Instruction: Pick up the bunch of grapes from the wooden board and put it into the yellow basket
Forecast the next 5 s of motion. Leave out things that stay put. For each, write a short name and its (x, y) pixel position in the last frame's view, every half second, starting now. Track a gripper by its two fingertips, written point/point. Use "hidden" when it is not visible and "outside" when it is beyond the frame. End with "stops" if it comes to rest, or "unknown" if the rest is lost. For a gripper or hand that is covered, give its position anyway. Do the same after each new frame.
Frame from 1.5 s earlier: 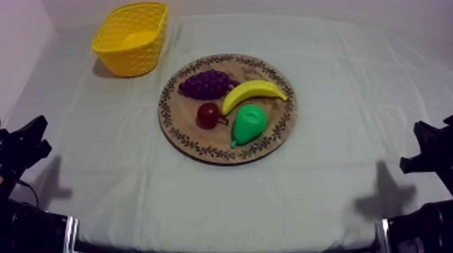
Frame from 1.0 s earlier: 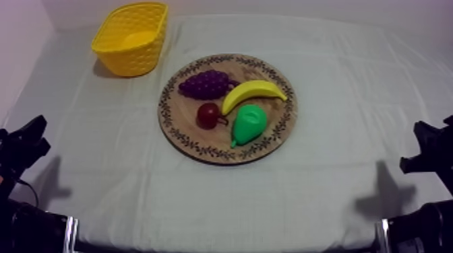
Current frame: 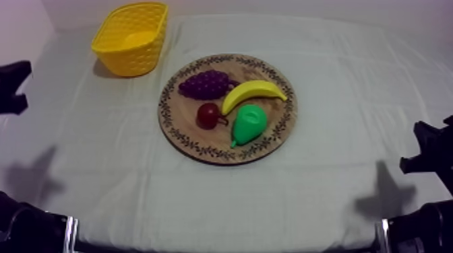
robot's left gripper: (24, 73)/(24, 73) (38, 13)/(38, 13) outside (155, 6)/(155, 6) (180, 13)/(180, 13) (190, 26)/(190, 26) (185, 29)/(185, 29) (184, 33)/(184, 33) (182, 34)/(188, 54) (177, 34)/(192, 73) (188, 45)/(204, 82)

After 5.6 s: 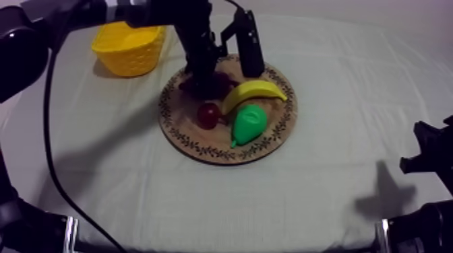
purple bunch of grapes: (207, 85) (207, 85) (207, 84) (206, 84) (205, 73) (210, 71) (211, 46) (173, 23) (132, 21) (121, 24) (123, 27)
robot's left gripper: (202, 64)/(216, 97) (205, 73)/(219, 103) (207, 77)/(220, 105) (207, 79)/(218, 101) (206, 67)/(219, 89) (209, 64)/(225, 90) (206, 39)/(230, 63) (169, 13)/(199, 23) (120, 21)/(147, 23) (111, 20)/(136, 20) (117, 26)/(140, 26)

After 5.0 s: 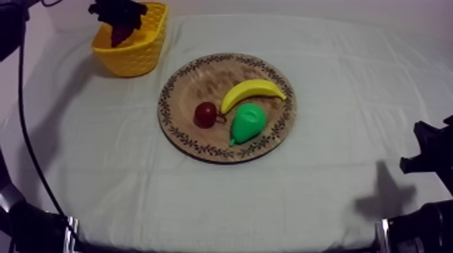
purple bunch of grapes: (123, 27) (130, 35) (138, 42) stops
robot's left gripper: (117, 26)/(140, 26) (124, 34)/(146, 34) (121, 37)/(149, 37) (115, 36)/(149, 36) (104, 25)/(138, 22) (83, 20)/(111, 14) (69, 49)/(70, 49) (57, 95)/(58, 95) (54, 124)/(54, 124) (45, 126)/(45, 126) (43, 124)/(43, 124)

